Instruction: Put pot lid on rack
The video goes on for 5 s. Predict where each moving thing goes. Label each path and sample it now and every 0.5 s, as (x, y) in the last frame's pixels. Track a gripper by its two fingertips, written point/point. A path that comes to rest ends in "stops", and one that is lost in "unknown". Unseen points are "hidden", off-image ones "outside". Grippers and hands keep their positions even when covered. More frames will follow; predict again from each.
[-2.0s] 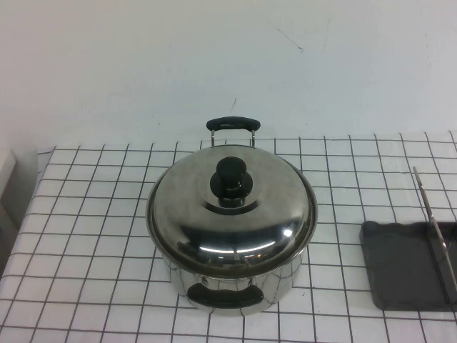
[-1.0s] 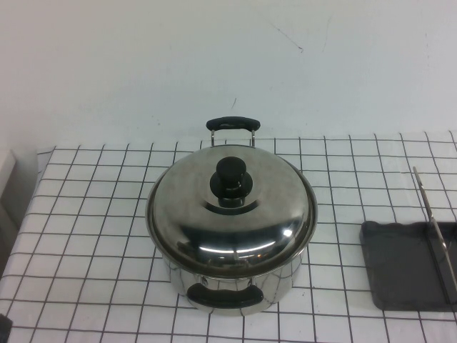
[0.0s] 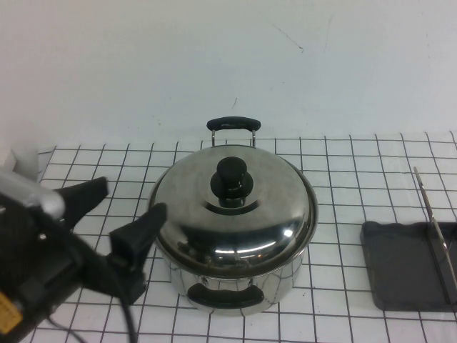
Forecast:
steel pot lid with black knob: (231, 207) (231, 207) (233, 203) (249, 187) (292, 187) (335, 187) (406, 169) (413, 173) (426, 163) (448, 141) (455, 163)
robot's left gripper: (116, 179)/(164, 197) (216, 145)/(257, 163) (239, 157)/(267, 167) (243, 105)/(266, 113) (265, 78)/(281, 73) (295, 119)/(305, 110) (387, 93)/(402, 86) (395, 99)/(410, 94) (394, 114)/(411, 111) (348, 149)/(361, 156) (295, 194)/(295, 194)

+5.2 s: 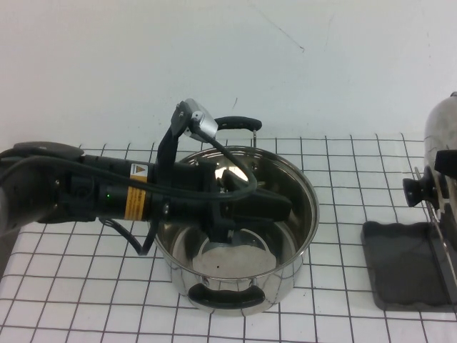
steel pot lid with black knob: (454, 184) (454, 192) (453, 204) (456, 213) stops
robot's left gripper: (293, 209)/(293, 209) (291, 218)/(291, 218) (268, 204)/(268, 204) (224, 163)/(224, 163) (42, 150)/(42, 150) outside outside outside (50, 310)/(50, 310) outside outside
robot's right gripper: outside (451, 160)/outside outside outside outside outside outside outside outside outside outside

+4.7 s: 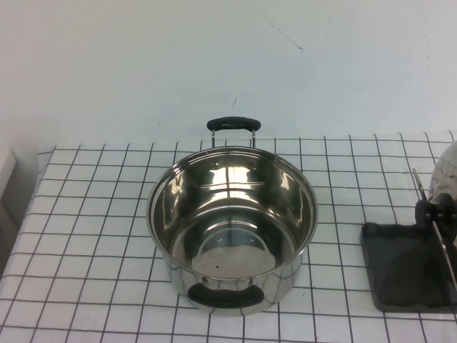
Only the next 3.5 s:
robot's left gripper: outside outside (69, 335)/(69, 335) outside outside outside outside outside

